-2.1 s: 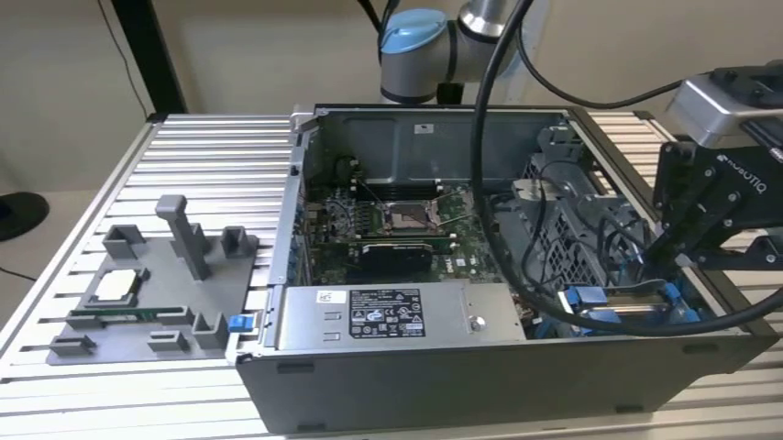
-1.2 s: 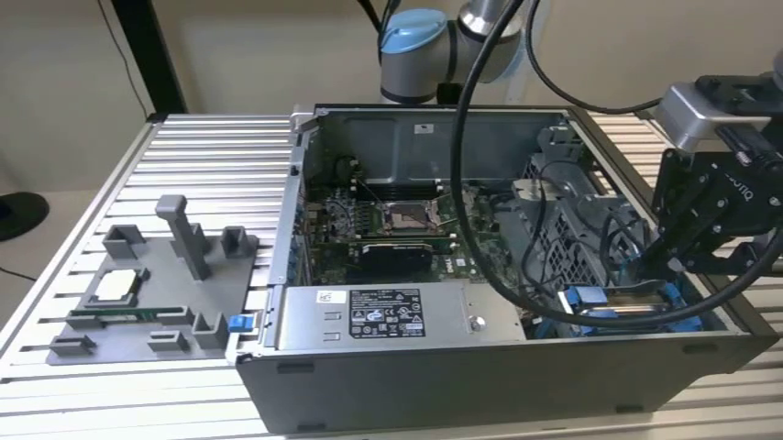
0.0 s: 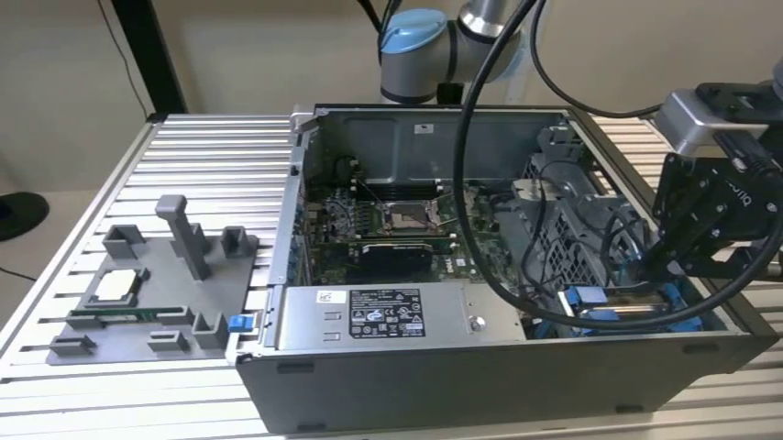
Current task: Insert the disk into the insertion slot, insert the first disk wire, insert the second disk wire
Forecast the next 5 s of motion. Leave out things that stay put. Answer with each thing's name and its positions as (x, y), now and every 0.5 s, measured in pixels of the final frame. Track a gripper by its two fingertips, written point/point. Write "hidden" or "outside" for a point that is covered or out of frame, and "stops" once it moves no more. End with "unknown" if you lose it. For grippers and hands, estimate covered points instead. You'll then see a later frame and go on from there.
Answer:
gripper: (653, 271)/(653, 271) (652, 271)/(652, 271) (653, 272)/(653, 272) (651, 274)/(651, 274) (650, 277)/(650, 277) (649, 280)/(649, 280) (648, 281)/(648, 281) (647, 280)/(647, 280) (646, 281)/(646, 281) stops

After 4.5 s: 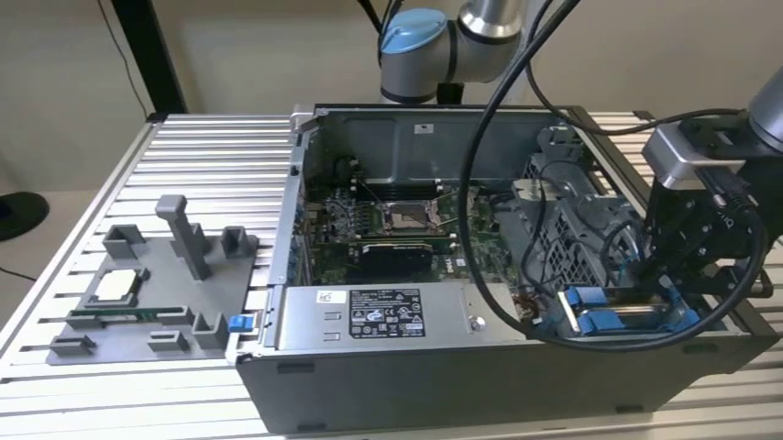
gripper: (645, 283)/(645, 283) (643, 286)/(643, 286) (641, 288)/(641, 288) (641, 288)/(641, 288) (629, 247)/(670, 322) (633, 240)/(676, 315) (642, 227)/(688, 303) (652, 212)/(701, 289) (663, 197)/(716, 274) (668, 188)/(724, 265) (669, 188)/(724, 265)

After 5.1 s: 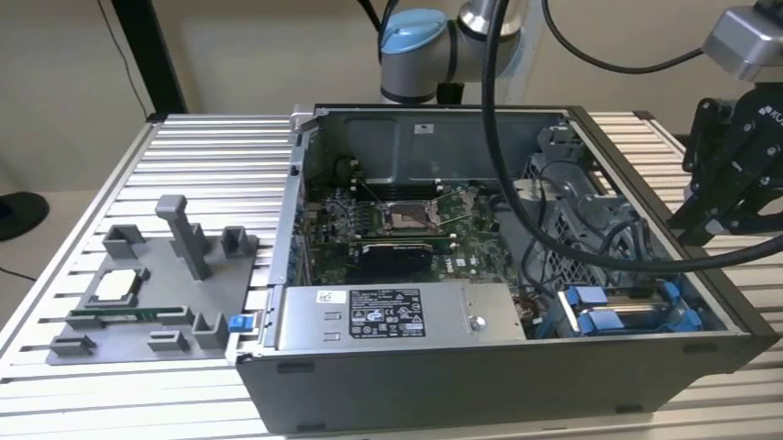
gripper: (669, 188)/(724, 265) (669, 188)/(724, 265) (671, 187)/(726, 264) (673, 186)/(729, 262) (677, 189)/(733, 264) (675, 194)/(729, 269) (672, 199)/(725, 274) (668, 204)/(719, 279) (664, 210)/(714, 284) (661, 214)/(710, 288) (658, 217)/(706, 290)

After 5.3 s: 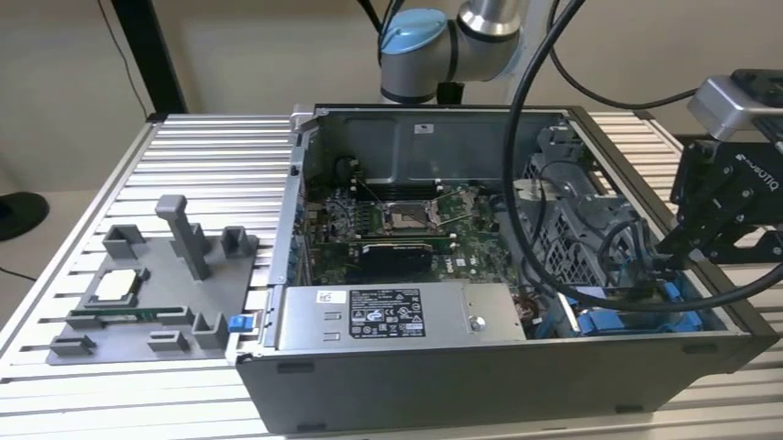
gripper: (657, 216)/(705, 289) (657, 217)/(703, 289) (654, 218)/(700, 290) (651, 218)/(696, 290) (663, 259)/(663, 259) (663, 259)/(663, 259) (663, 257)/(663, 257) (663, 252)/(663, 252) (664, 246)/(664, 246) (663, 246)/(663, 246) (654, 205)/(700, 277)

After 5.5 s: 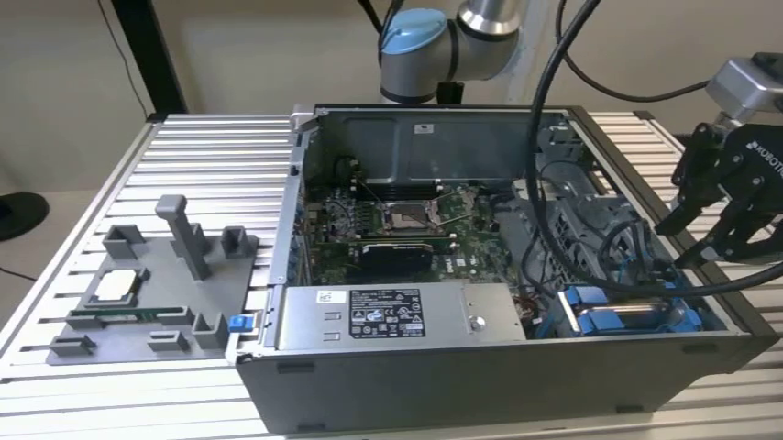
gripper: (661, 207)/(709, 278) (661, 210)/(708, 281) (658, 217)/(704, 289) (656, 220)/(702, 292) (655, 221)/(700, 293) (655, 221)/(701, 293) (655, 221)/(701, 294) (658, 232)/(692, 287) (666, 263)/(666, 263) stops

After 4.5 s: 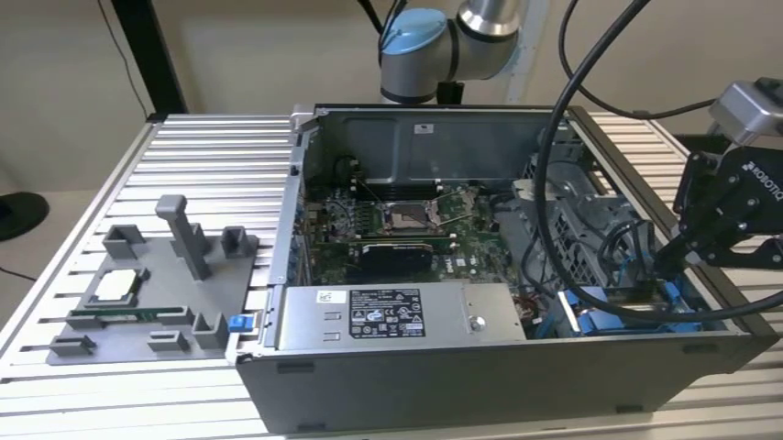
gripper: (666, 263)/(666, 263) (667, 262)/(667, 262) (668, 259)/(668, 259) (670, 255)/(670, 255) (670, 252)/(670, 252) (667, 252)/(667, 252) (659, 254)/(659, 254) (650, 256)/(650, 256) (641, 259)/(641, 259) stops

